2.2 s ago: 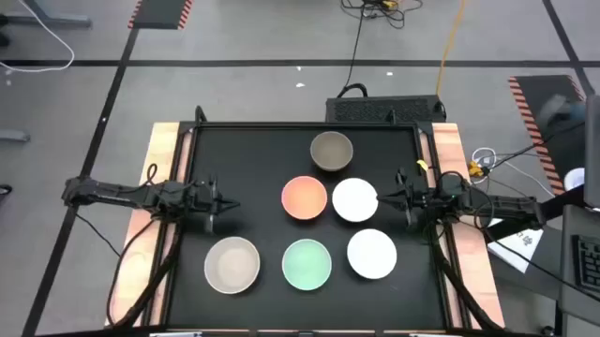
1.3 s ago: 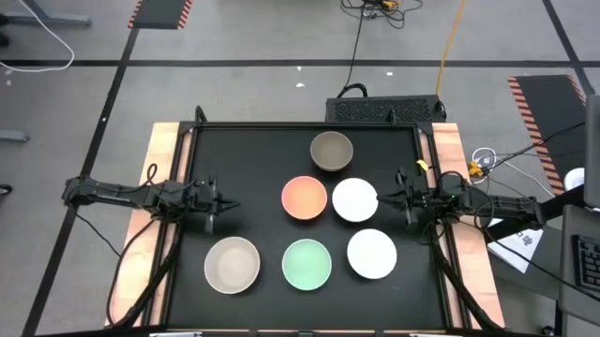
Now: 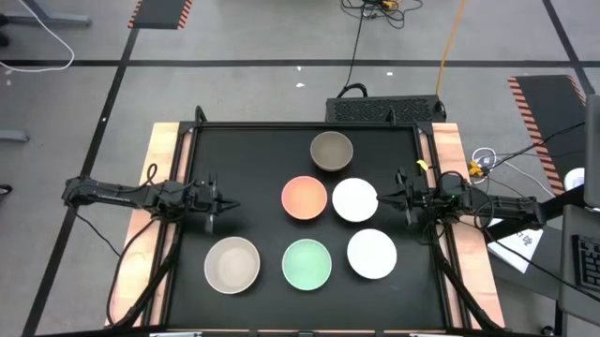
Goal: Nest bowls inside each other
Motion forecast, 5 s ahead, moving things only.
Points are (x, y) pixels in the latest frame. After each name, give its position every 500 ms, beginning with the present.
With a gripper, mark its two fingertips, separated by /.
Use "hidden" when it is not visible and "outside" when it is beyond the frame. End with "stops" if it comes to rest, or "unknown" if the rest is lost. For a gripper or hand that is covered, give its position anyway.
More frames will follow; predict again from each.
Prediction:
left gripper: (241, 204)/(241, 203) (241, 204)/(241, 203) (241, 204)/(241, 203) (241, 203)/(241, 202) (240, 198)/(240, 197) (235, 191)/(235, 190) (224, 181)/(224, 179) (227, 180)/(227, 176) (230, 180)/(229, 173) (234, 187)/(230, 169) (234, 188)/(230, 168)
right gripper: (377, 198)/(377, 198) (377, 198)/(377, 198) (377, 198)/(377, 198) (377, 198)/(377, 197) (378, 198)/(378, 197) (383, 194)/(383, 193) (390, 189)/(390, 187) (384, 180)/(386, 174) (379, 174)/(384, 165) (378, 185)/(386, 175) (371, 189)/(380, 180)

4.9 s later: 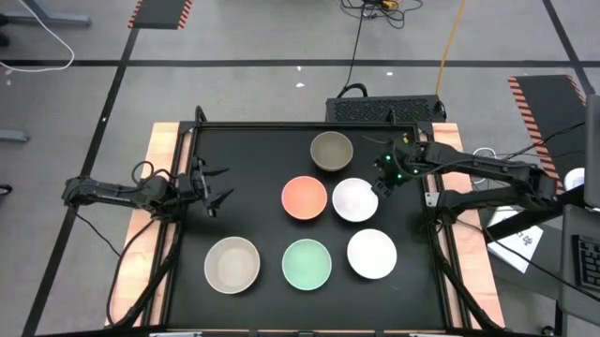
white bowl: (355, 200) (355, 200) (355, 200) (356, 201) (359, 203) (358, 202) (350, 198) (351, 202) (351, 209) (343, 213) (336, 213)
right gripper: (372, 189)/(382, 180) (367, 191)/(377, 182) (364, 193)/(375, 184) (364, 193)/(373, 185) (366, 191)/(371, 187) (366, 190)/(369, 186) (357, 183)/(359, 180) (356, 184)/(358, 182) (357, 189)/(358, 187) (348, 193)/(349, 191) (341, 191)/(342, 189)

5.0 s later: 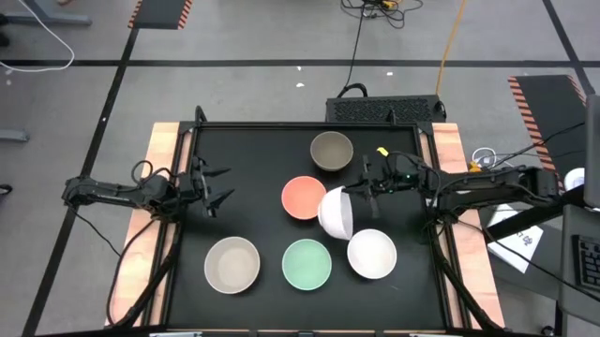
white bowl: (336, 213) (326, 199) (318, 192) (312, 191) (308, 191) (310, 190) (315, 193) (321, 197) stops
orange bowl: (304, 198) (304, 198) (304, 198) (304, 198) (304, 198) (304, 198) (310, 198) (320, 199) hidden hidden hidden
right gripper: (341, 191)/(342, 189) (331, 178)/(331, 176) (321, 172)/(322, 169) (313, 171)/(315, 168) (309, 171)/(311, 168) (312, 171)/(314, 168) (318, 175)/(319, 172) (325, 181)/(327, 177) (327, 182)/(329, 177) (325, 183)/(330, 176) (321, 178)/(328, 169)

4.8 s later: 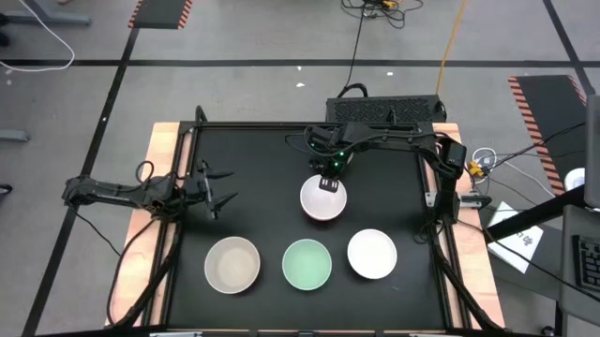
right gripper: (324, 184)/(331, 175) (316, 169)/(322, 161) (339, 173)/(344, 163) (355, 183)/(357, 172) (365, 192)/(366, 182) (375, 196)/(375, 185) (378, 199)/(378, 189) stops

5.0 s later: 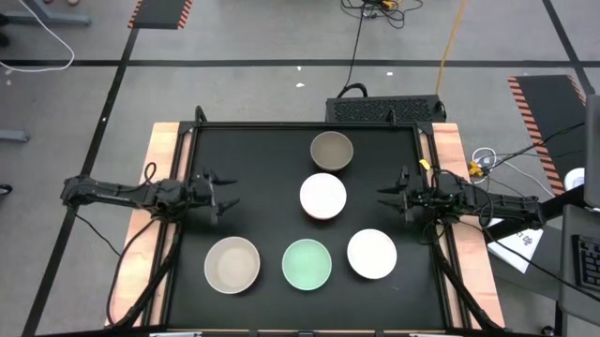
large beige bowl: (232, 265) (232, 265) (232, 265) (232, 265) (232, 267) (232, 267) (229, 271) (244, 277) (267, 254) (291, 206) (312, 186)
left gripper: (240, 198)/(238, 181) (233, 222)/(243, 206) (223, 236)/(235, 221) (217, 251)/(230, 246) (215, 260)/(232, 255) (215, 260)/(232, 252) (215, 255)/(219, 251) (242, 251)/(246, 249) (262, 226)/(265, 224) (282, 180)/(285, 178) (308, 161)/(311, 159)

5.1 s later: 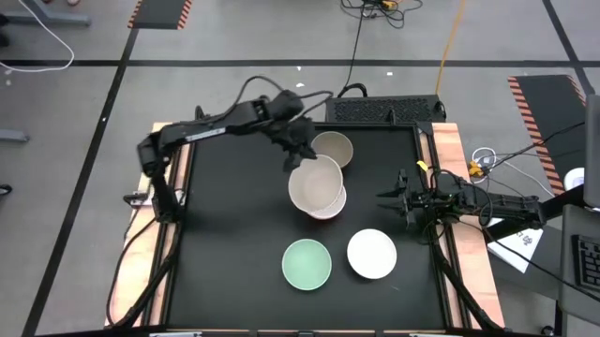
large beige bowl: (316, 183) (319, 188) (316, 193) (314, 196) (312, 201) (309, 203) (306, 206) stops
left gripper: (313, 159)/(317, 157) (317, 165)/(321, 163) (311, 169)/(315, 168) (309, 174)/(313, 171) (305, 181)/(308, 178) (303, 185)/(305, 181) (300, 187)/(302, 183) (299, 189)/(301, 185) (300, 190)/(302, 187) stops

